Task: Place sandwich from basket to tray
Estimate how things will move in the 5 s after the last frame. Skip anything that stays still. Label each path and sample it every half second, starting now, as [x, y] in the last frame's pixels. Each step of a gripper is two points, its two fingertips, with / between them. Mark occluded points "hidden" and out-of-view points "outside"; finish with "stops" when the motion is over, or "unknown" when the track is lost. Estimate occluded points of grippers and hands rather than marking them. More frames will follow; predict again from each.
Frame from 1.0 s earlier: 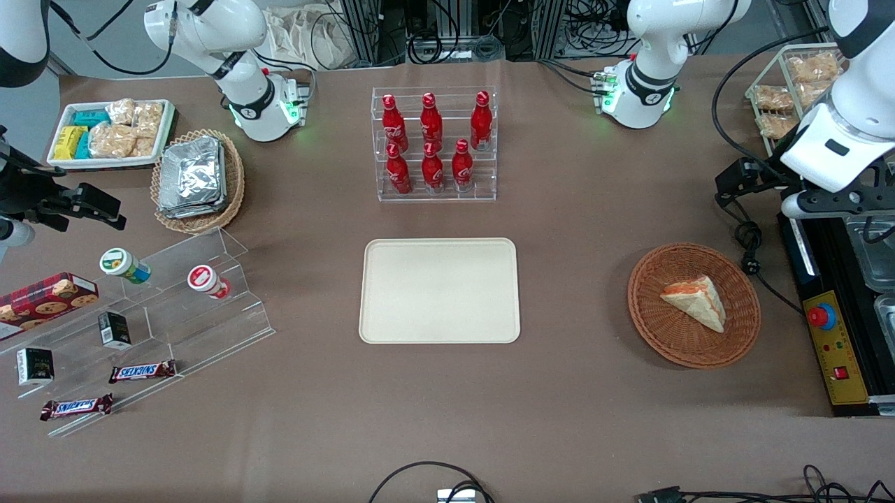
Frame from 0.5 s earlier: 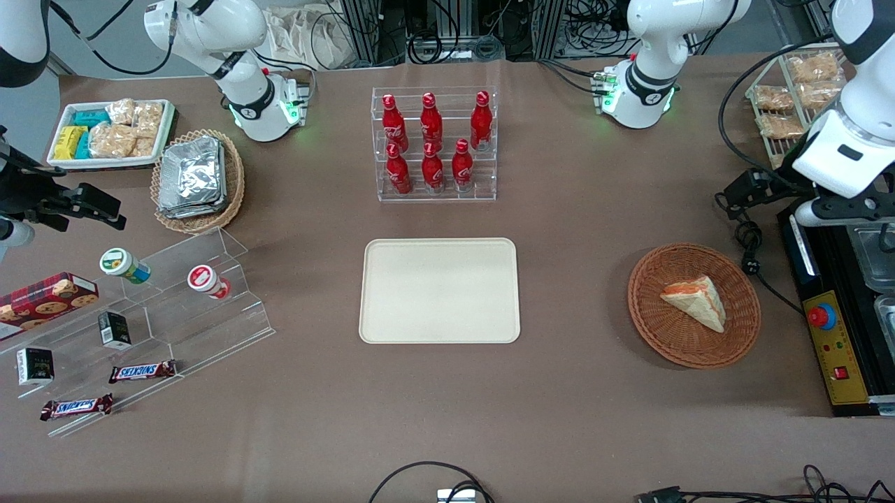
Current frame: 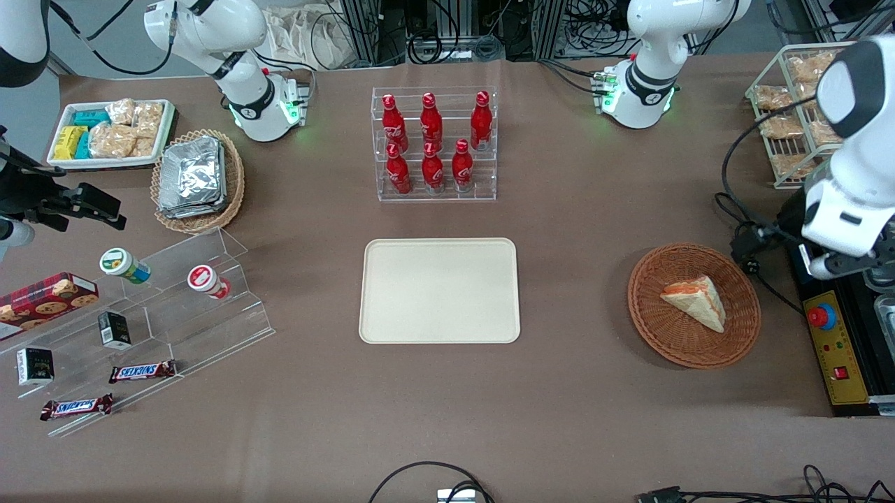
triangular sandwich: [698, 302] [698, 302] [698, 302] [698, 302] [698, 302] [698, 301] [703, 298] [725, 289] [708, 284] [617, 278] [533, 275]
gripper: [736, 258]/[785, 244] [715, 304]/[744, 274] [700, 309]/[724, 277] [696, 308]/[716, 276] [691, 309]/[709, 277] [686, 304]/[698, 284] [697, 293]/[702, 287] [726, 277]/[735, 274] [715, 262]/[725, 262] [620, 231]/[630, 233] [534, 248]/[542, 248]

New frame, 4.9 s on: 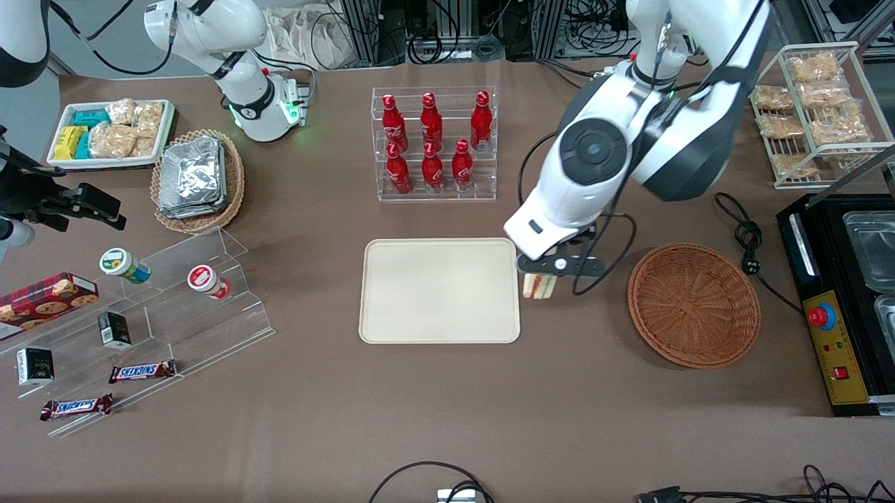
triangular sandwich: [540, 272] [502, 286] [497, 290] stops
gripper: [541, 243]/[550, 244] [497, 266]/[505, 266] [495, 272]/[501, 272] [488, 276]/[494, 276] [488, 277]/[496, 277] [476, 277]/[507, 275] [475, 283]/[513, 279] [516, 289]/[561, 284] [650, 276]/[702, 274] [740, 252]/[797, 251] [750, 219]/[809, 218]

